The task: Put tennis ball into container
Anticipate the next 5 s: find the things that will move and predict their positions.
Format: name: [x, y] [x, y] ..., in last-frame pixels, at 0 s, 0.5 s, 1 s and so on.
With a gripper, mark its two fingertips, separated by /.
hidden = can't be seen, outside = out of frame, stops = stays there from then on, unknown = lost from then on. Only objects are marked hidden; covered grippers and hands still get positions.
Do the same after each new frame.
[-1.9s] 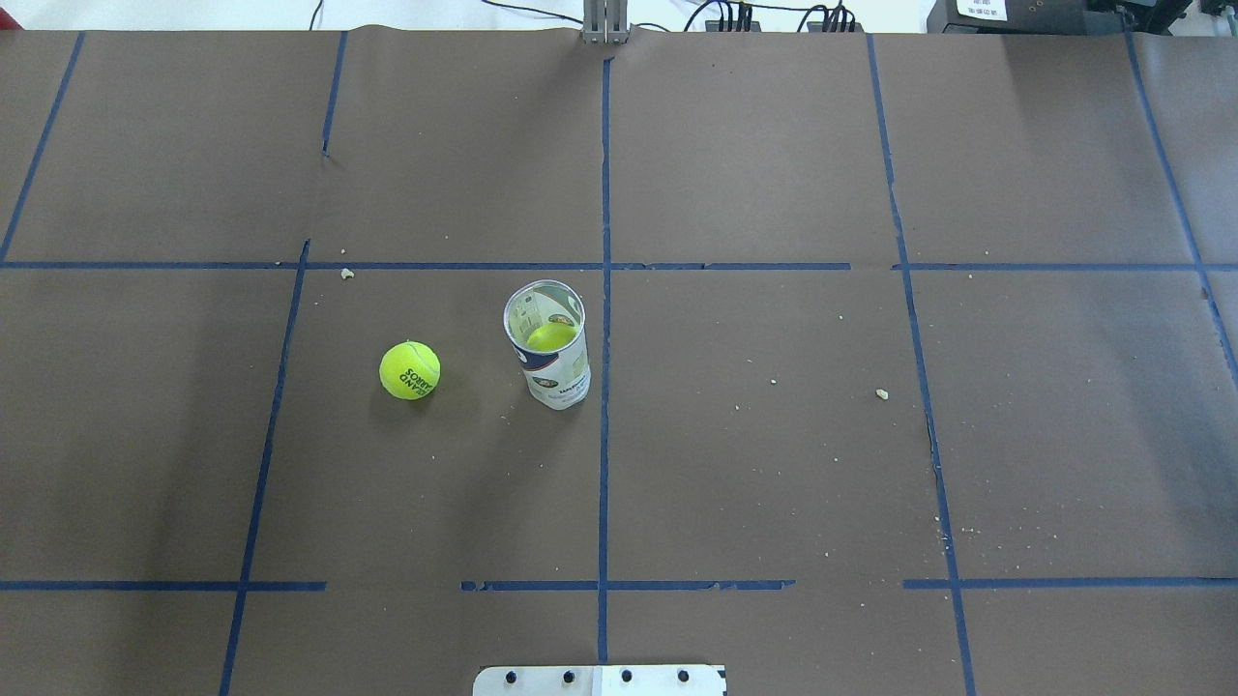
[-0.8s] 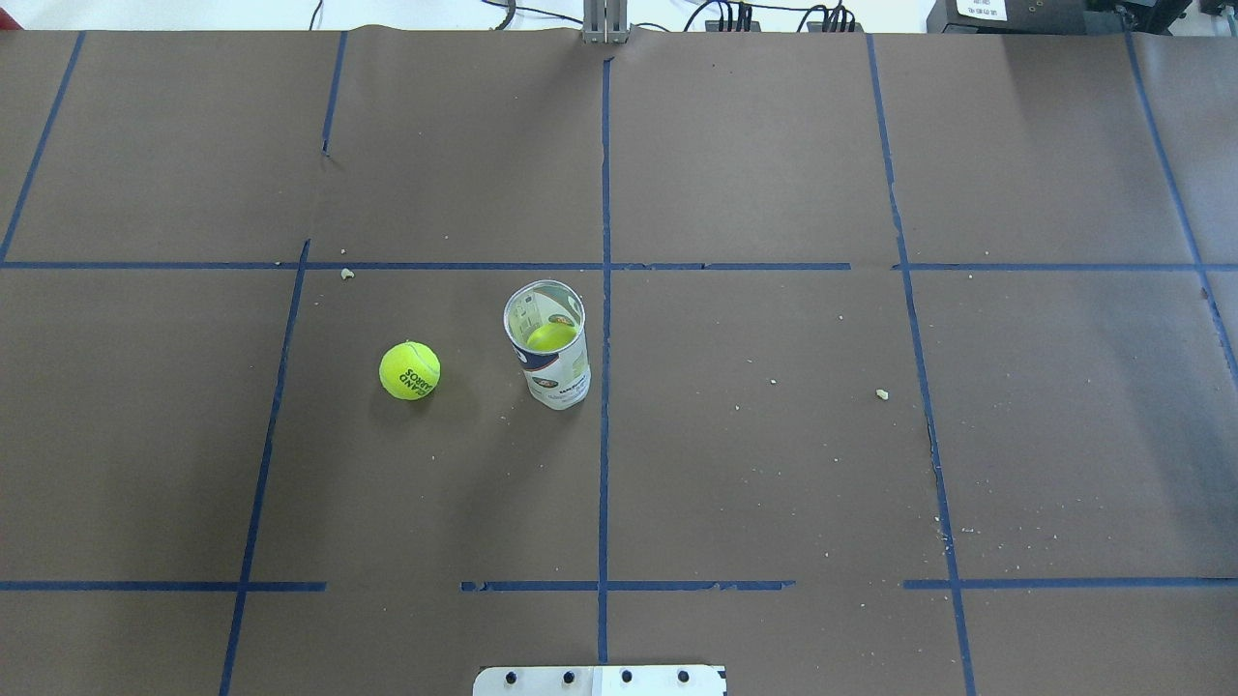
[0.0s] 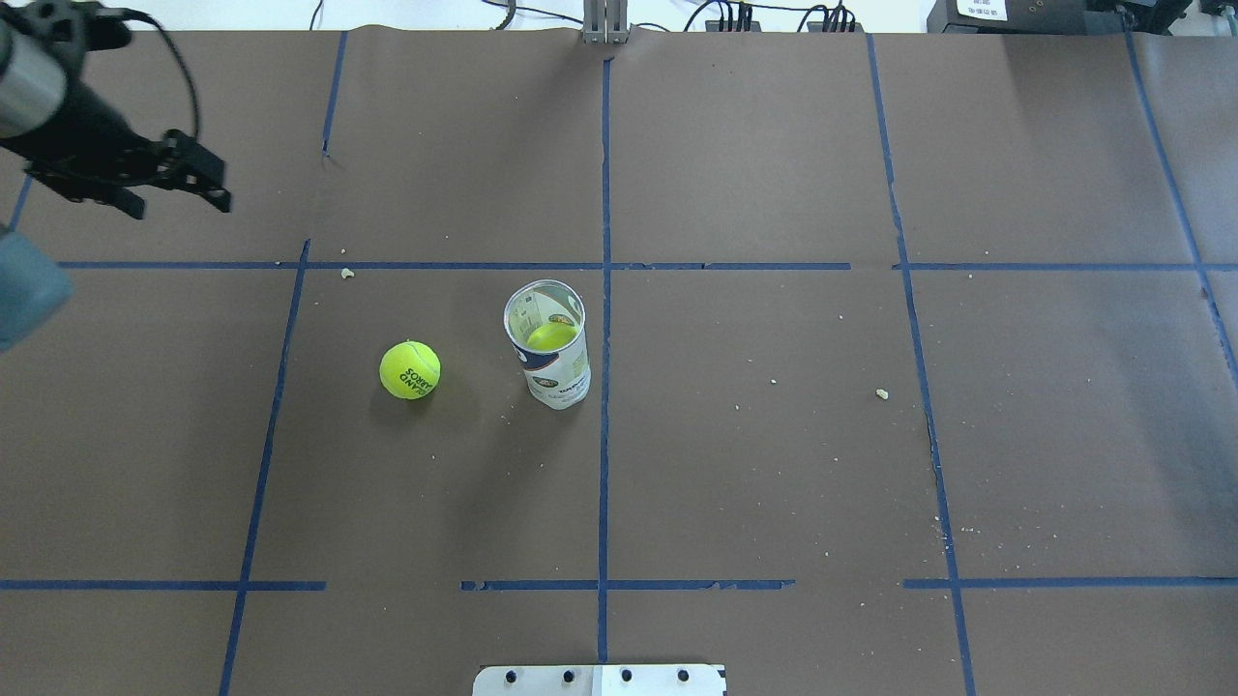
yellow tennis ball: [410, 369] [410, 369] [410, 369] [410, 369] [410, 369] [410, 369] [410, 369] [408, 369] [401, 366] [395, 357] [390, 348]
robot's left gripper: [170, 216]/[251, 212] [326, 293]/[404, 297] [351, 321]/[426, 326] [350, 331]/[423, 337] [351, 348]/[423, 353] [368, 372]/[438, 377] [377, 381]/[446, 386] [375, 376]/[444, 382] [367, 359]/[435, 364] [367, 355]/[435, 360] [380, 355]/[427, 358]

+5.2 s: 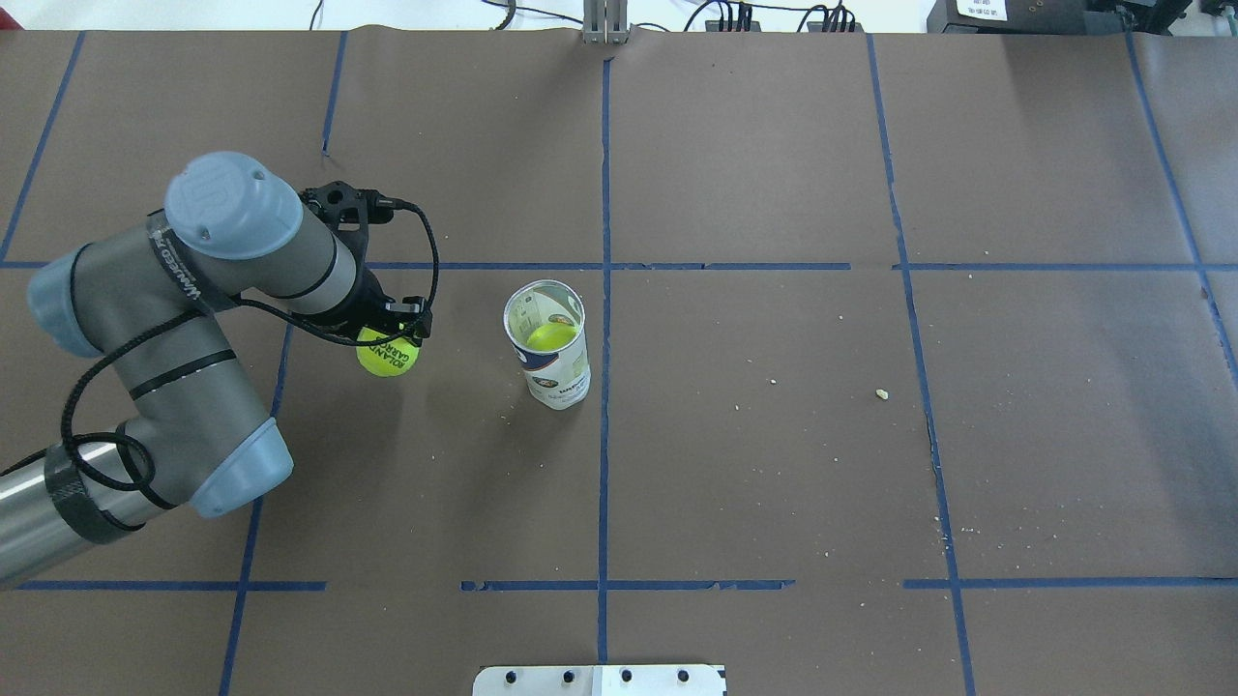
yellow tennis ball: [387, 344] [365, 292] [357, 246] [442, 256] [506, 280] [524, 293] [535, 300] [547, 327] stops
robot's left gripper: [370, 341]/[418, 344] [311, 279]/[369, 283] [325, 236]/[390, 238] [429, 254]/[492, 252] [478, 275]/[538, 272] [500, 291]/[560, 287] [505, 291]/[567, 288] [488, 295]/[578, 290] [442, 301]/[532, 296] [279, 217]/[366, 216] outside/[51, 165]

